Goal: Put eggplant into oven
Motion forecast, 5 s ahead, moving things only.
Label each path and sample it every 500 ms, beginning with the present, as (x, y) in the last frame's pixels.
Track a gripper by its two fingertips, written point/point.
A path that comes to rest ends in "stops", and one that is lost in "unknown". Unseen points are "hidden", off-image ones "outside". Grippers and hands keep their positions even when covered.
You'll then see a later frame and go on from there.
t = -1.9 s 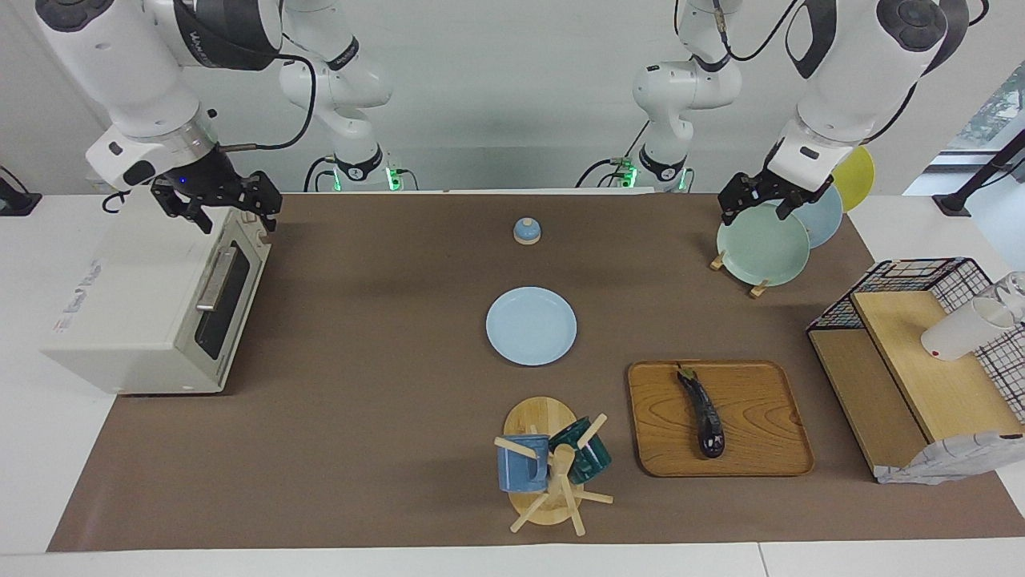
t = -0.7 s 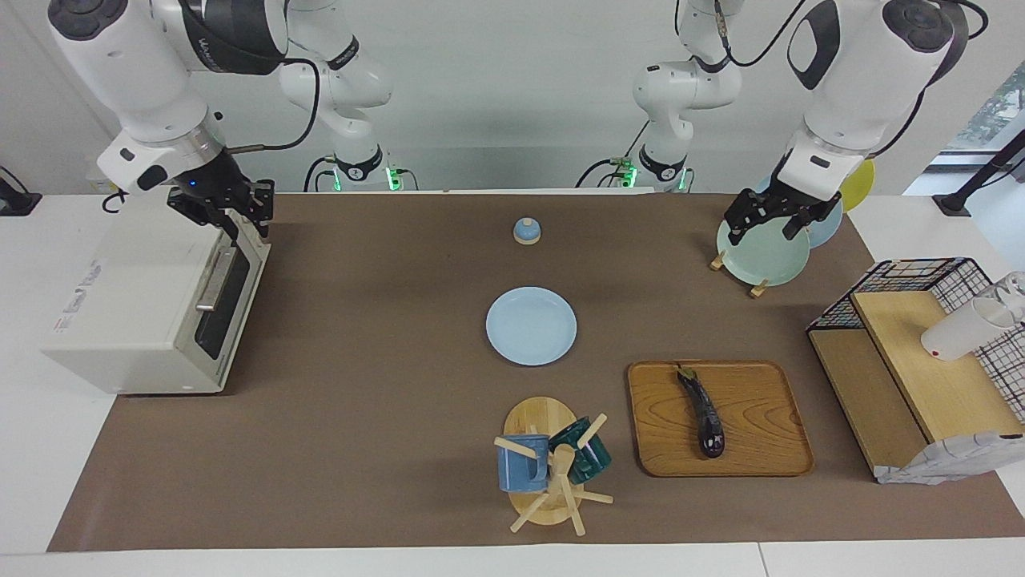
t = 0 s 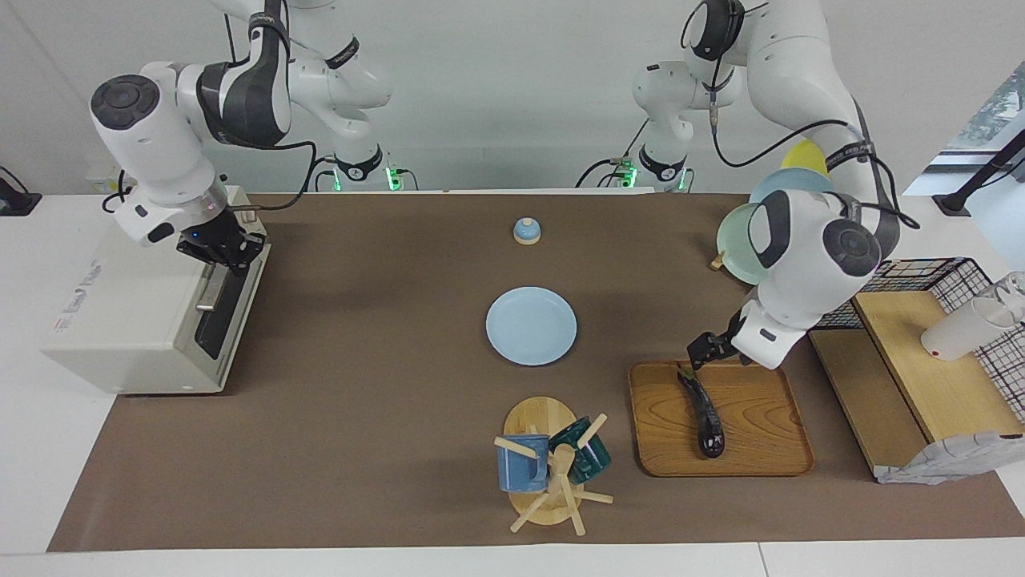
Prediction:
dark purple eggplant: (705, 415) (705, 415) (705, 415) (705, 415) (705, 415) (708, 393) (658, 330) (582, 306) (546, 313) (535, 323) (536, 325)
oven door with glass window: (227, 303) (227, 303) (234, 306) (252, 314) (269, 320) (276, 323) stops
robot's left gripper: (696, 370)/(741, 365) (691, 409)/(736, 405) (686, 416)/(730, 413) (686, 418)/(725, 416) (696, 418)/(712, 417) (699, 397)/(713, 396) (664, 323)/(680, 321) (558, 307)/(573, 305) (529, 323)/(542, 321) (528, 325)/(544, 324) (575, 321)/(619, 314)
robot's right gripper: (238, 272)/(239, 272) (216, 270)/(217, 270) (223, 271)/(224, 271) (292, 295)/(292, 295) (317, 318)/(318, 318) (326, 333)/(326, 333) (333, 332)/(334, 332) (354, 325)/(362, 325) (346, 323)/(373, 324) (340, 321)/(381, 321) (361, 319)/(405, 316)

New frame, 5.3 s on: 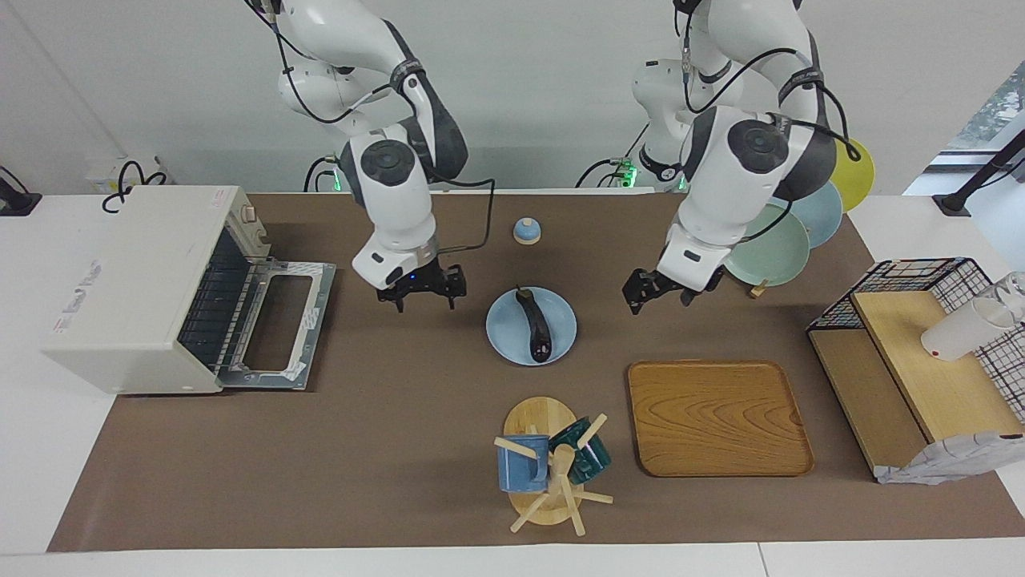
dark purple eggplant: (536, 325) (536, 325) (536, 325) (534, 323) (520, 317) (472, 319) (361, 319) (273, 309) (212, 306) (221, 298) (245, 290)
light blue plate: (532, 325) (532, 325) (532, 325) (529, 323) (518, 317) (475, 320) (362, 319) (276, 309) (217, 306) (223, 301) (229, 301)
robot's left gripper: (637, 311)/(683, 303) (711, 279)/(760, 274) (706, 247)/(755, 243) (725, 226)/(777, 223) (744, 231)/(795, 227) stops
robot's right gripper: (403, 309)/(450, 307) (522, 291)/(566, 290) (556, 301)/(592, 297) (551, 310)/(579, 306) (554, 310)/(557, 310) (519, 307)/(520, 307) (403, 312)/(404, 312) (310, 294)/(312, 294) (258, 292)/(260, 292) (260, 292)/(277, 289) (298, 292)/(311, 290)

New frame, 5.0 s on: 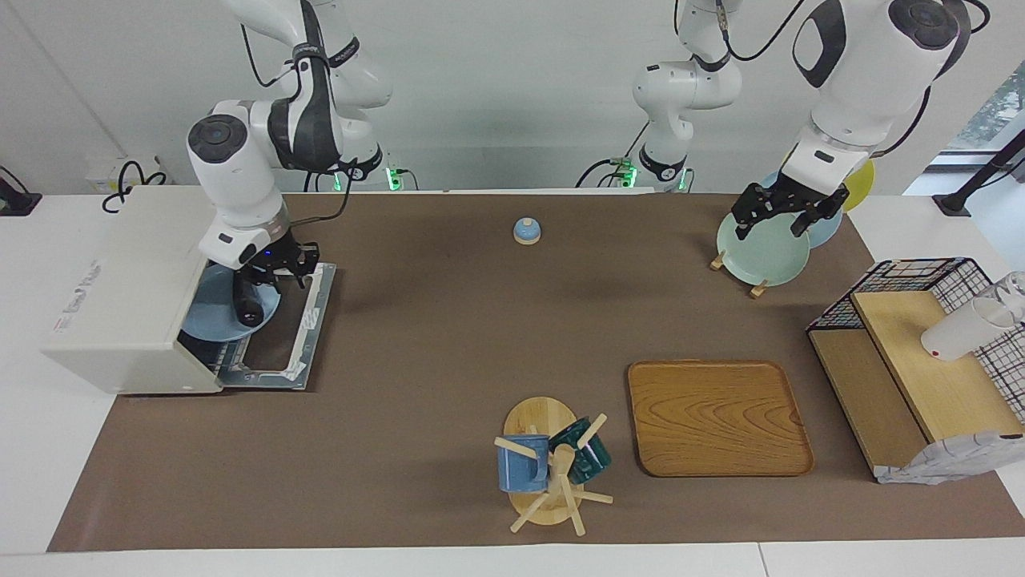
dark purple eggplant: (245, 290) (245, 290) (245, 290) (245, 290) (241, 290) (218, 289) hidden hidden hidden hidden hidden
light blue plate: (229, 301) (229, 301) (229, 301) (229, 301) (225, 301) (204, 298) (188, 298) stops
oven door with glass window: (279, 324) (279, 324) (279, 324) (279, 324) (275, 322) (252, 314) (229, 306) stops
robot's right gripper: (291, 291)/(307, 288) (343, 323)/(344, 323) (341, 322)/(341, 322) (330, 325)/(331, 325) (324, 323)/(324, 323) (287, 301)/(287, 301) (231, 282)/(231, 282) (217, 240)/(219, 239) (213, 239)/(254, 233) (212, 239)/(270, 232) (202, 230)/(260, 225)

